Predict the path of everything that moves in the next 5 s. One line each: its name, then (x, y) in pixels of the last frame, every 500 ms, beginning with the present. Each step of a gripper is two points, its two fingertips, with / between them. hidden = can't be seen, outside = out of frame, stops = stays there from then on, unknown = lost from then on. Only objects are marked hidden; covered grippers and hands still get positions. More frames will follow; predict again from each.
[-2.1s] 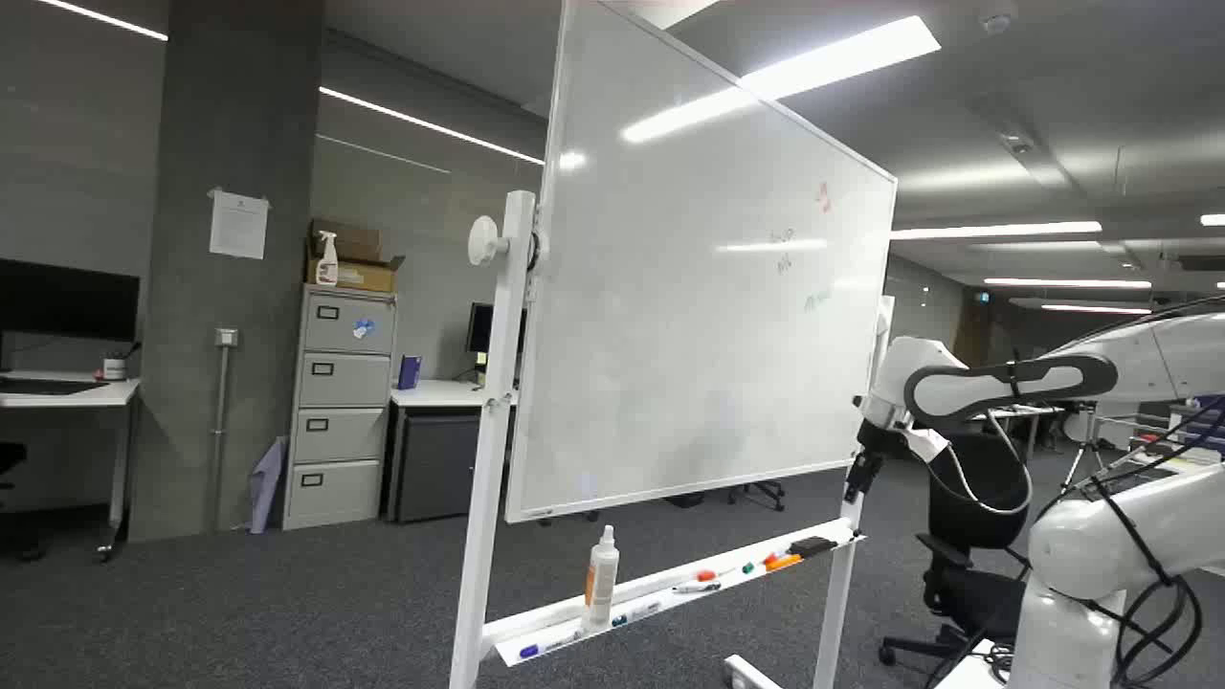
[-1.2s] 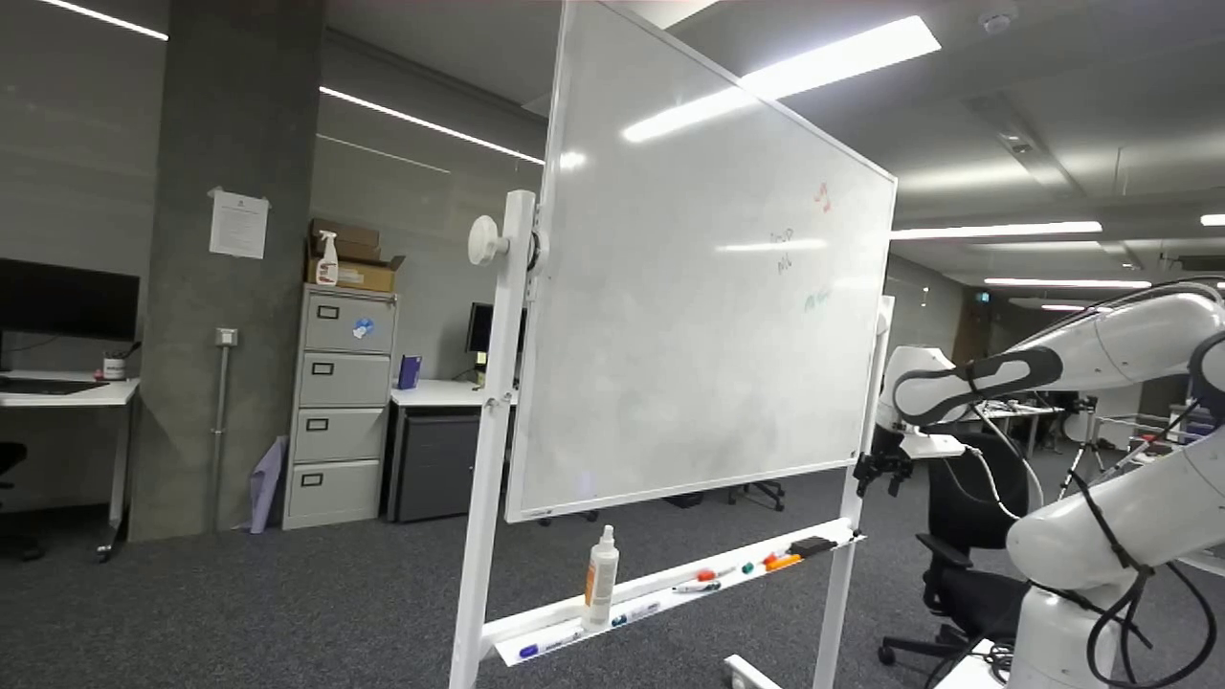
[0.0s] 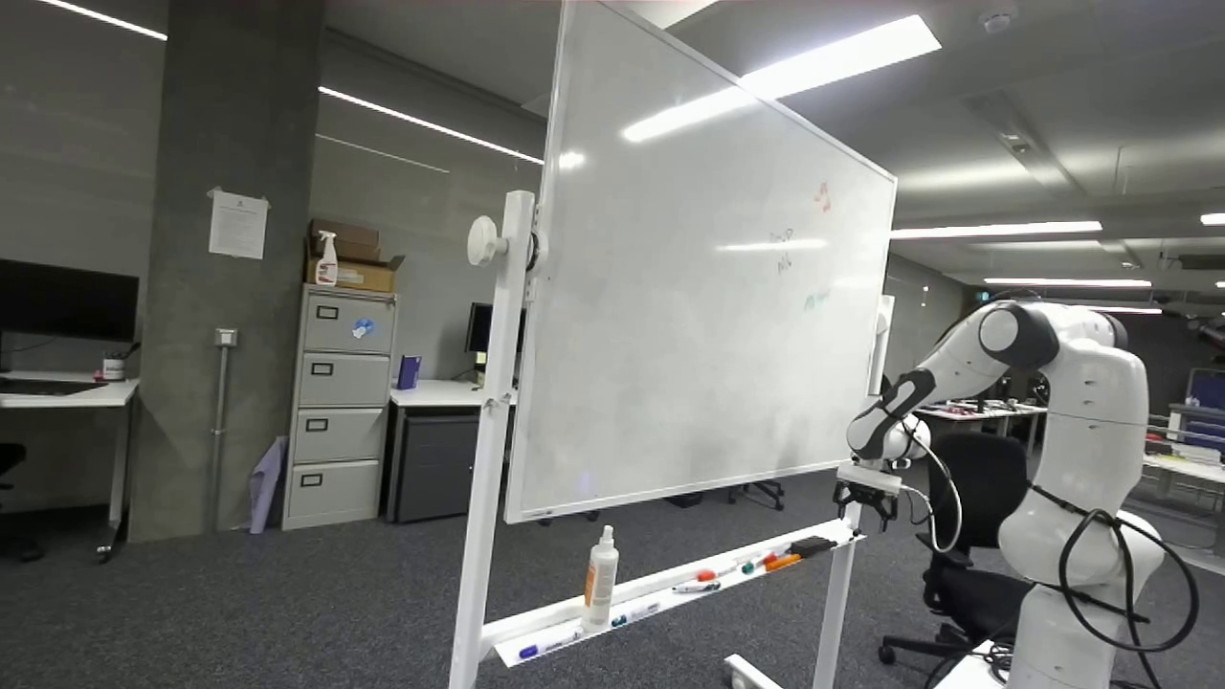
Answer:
gripper: (881, 531)/(844, 520) (873, 534)/(838, 522) (864, 535)/(831, 522) (848, 542)/(817, 531) (841, 545)/(812, 534) (832, 544)/(804, 530) (824, 545)/(796, 531) (825, 552)/(795, 538) (825, 557)/(797, 544) (820, 556)/(803, 548) (822, 541)/(804, 533)

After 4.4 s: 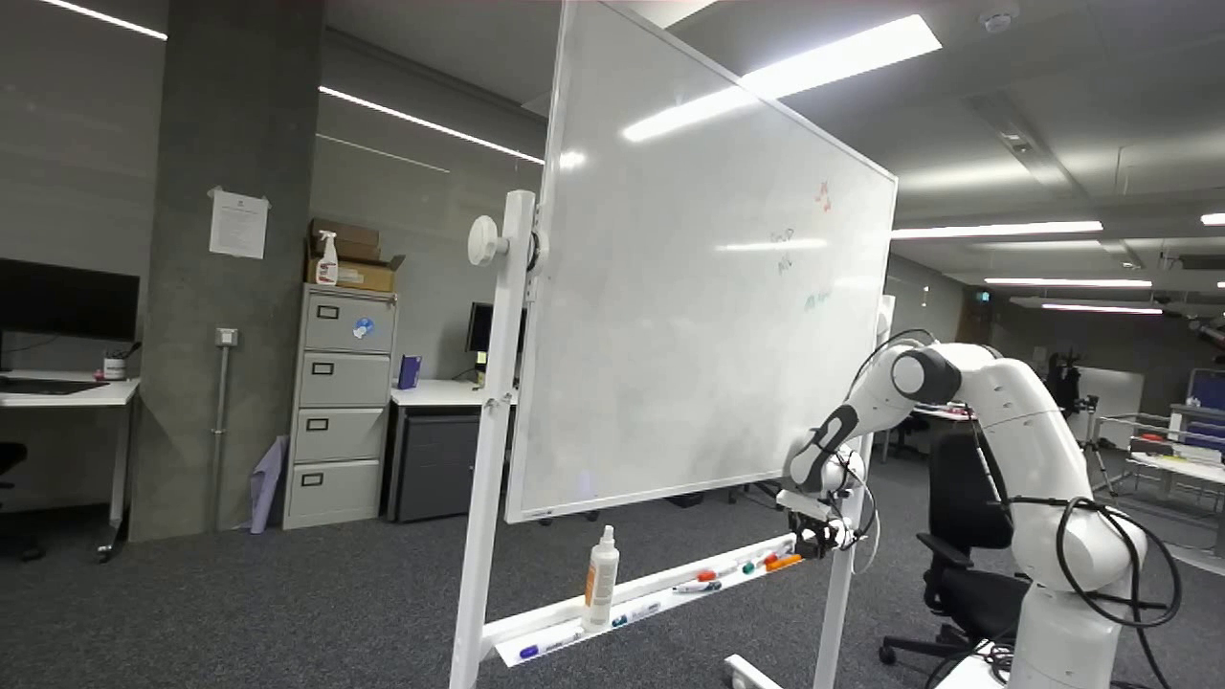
black whiteboard eraser: (812, 547) (813, 545) (814, 543) (815, 542) (817, 548) (817, 548) (818, 547) (821, 545) (824, 543) (842, 539) (879, 532)
gripper: (820, 557)/(802, 549) (822, 543)/(804, 535) (821, 541)/(803, 533) (823, 551)/(805, 544) (827, 556)/(805, 548) (826, 554)/(803, 545) (828, 550)/(799, 539) (822, 551)/(804, 544) (826, 549)/(807, 542) (849, 544)/(829, 537) (890, 535)/(868, 528)

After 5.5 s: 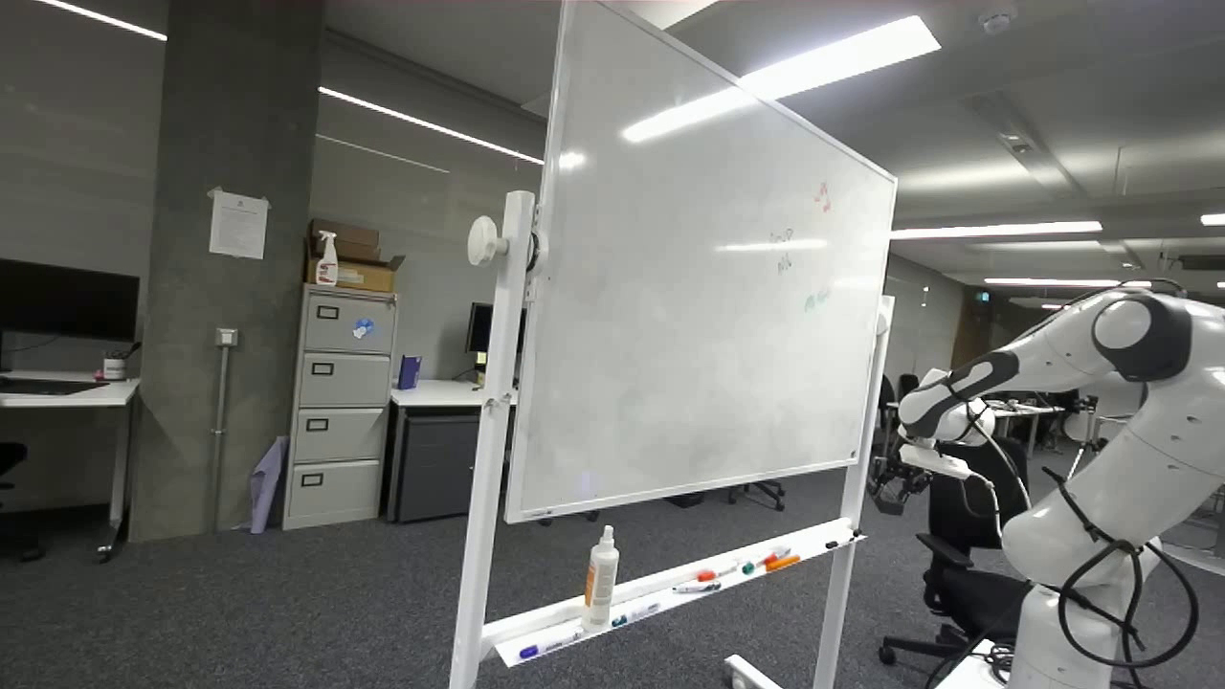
black whiteboard eraser: (886, 501) (859, 442) (854, 422) (854, 419) (855, 381) (856, 338) (849, 332) (848, 330) (846, 324) (841, 313) (835, 302)
gripper: (897, 502)/(876, 496) (878, 448)/(860, 444) (870, 424)/(854, 422) (870, 425)/(854, 422) (866, 389)/(850, 386) (866, 342)/(852, 340) (856, 338)/(842, 336) (856, 338)/(843, 337) (855, 328)/(842, 326) (845, 321)/(833, 319) (839, 313)/(827, 310)

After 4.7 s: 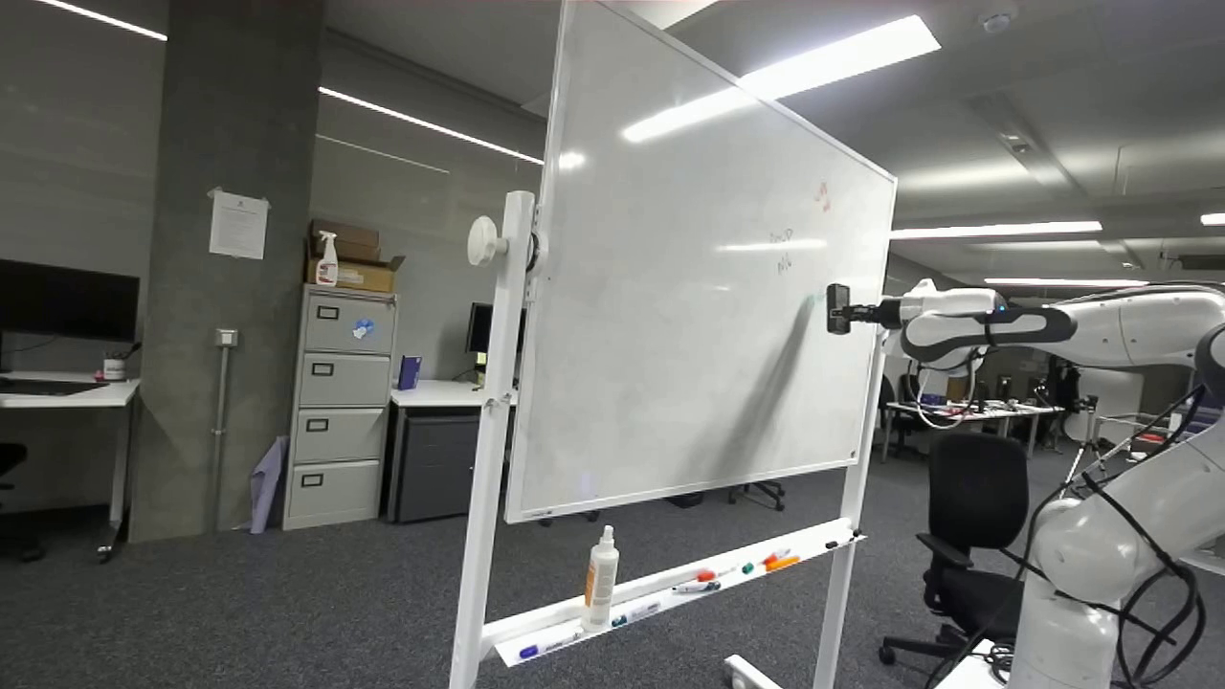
black whiteboard eraser: (838, 308) (832, 297) (824, 291) (818, 293) (818, 293) (821, 293) (829, 293) (835, 293) stops
gripper: (844, 316)/(832, 313) (835, 308)/(823, 306) (831, 296)/(819, 294) (823, 300)/(810, 297) (823, 300)/(810, 298) (826, 300)/(814, 297) (835, 300)/(822, 297) (842, 300)/(829, 297) stops

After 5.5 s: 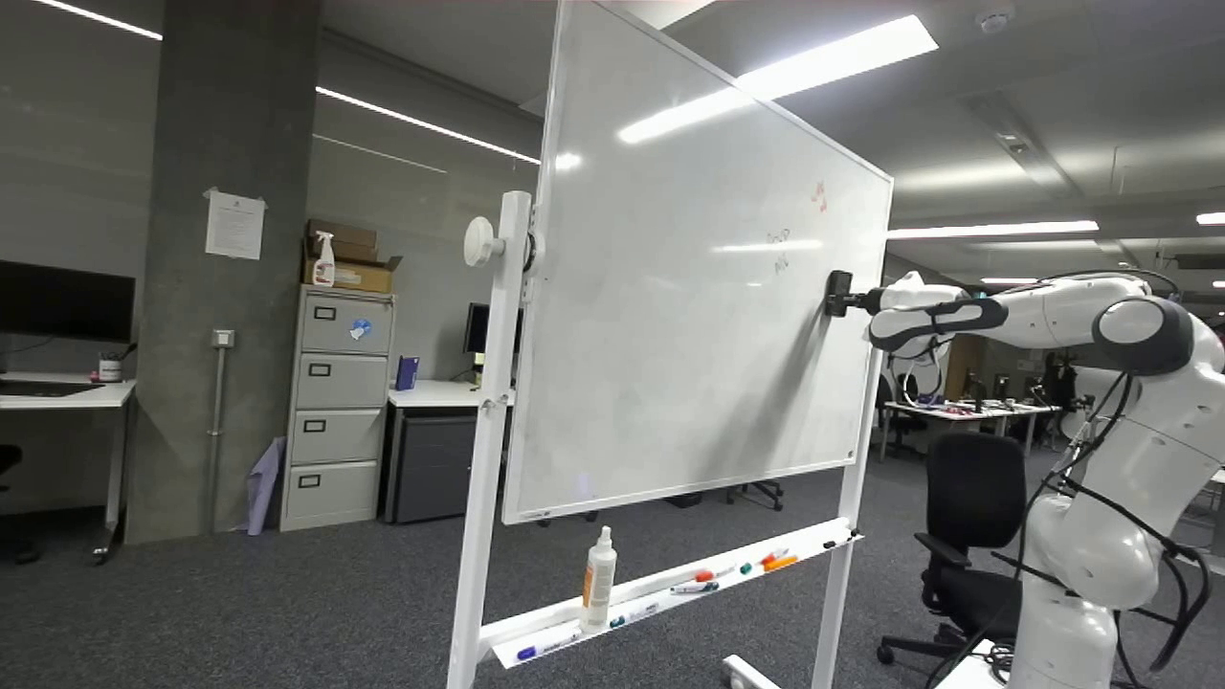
black whiteboard eraser: (836, 293) (829, 292) (820, 291) (808, 290) (796, 287) (782, 281) (778, 274) (779, 267) (779, 266) (782, 261) (785, 254)
gripper: (844, 299)/(830, 298) (836, 298)/(823, 297) (826, 297)/(813, 297) (815, 296)/(802, 296) (801, 292)/(789, 293) (787, 287)/(776, 288) (781, 279)/(770, 281) (784, 273)/(773, 274) (784, 273)/(774, 274) (785, 266)/(775, 267) (788, 261)/(778, 261)

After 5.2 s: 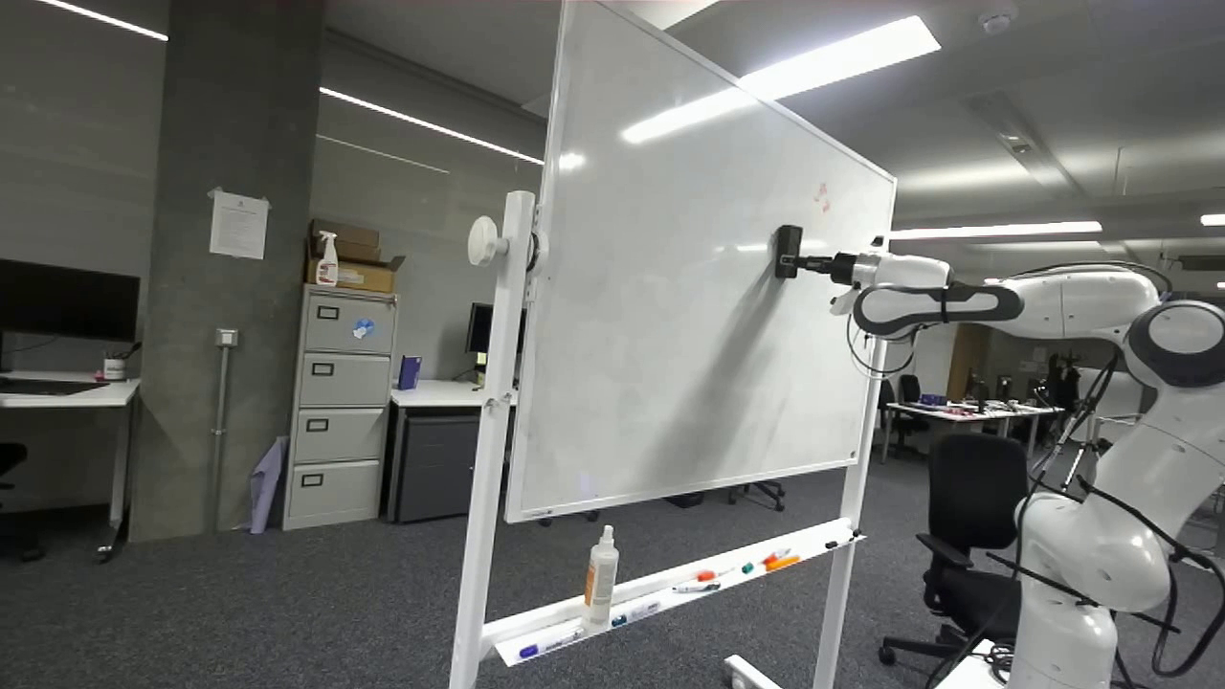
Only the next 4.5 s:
black whiteboard eraser: (787, 251) (794, 250) (796, 246) (788, 240) (774, 237) (764, 238) (760, 239) (770, 239) (783, 241) (802, 248)
gripper: (793, 258)/(782, 258) (803, 255)/(792, 254) (802, 253)/(791, 252) (794, 246)/(783, 245) (779, 243)/(770, 243) (764, 246)/(756, 247) (763, 247)/(756, 247) (774, 246)/(766, 245) (787, 248)/(778, 247) (806, 254)/(797, 252)

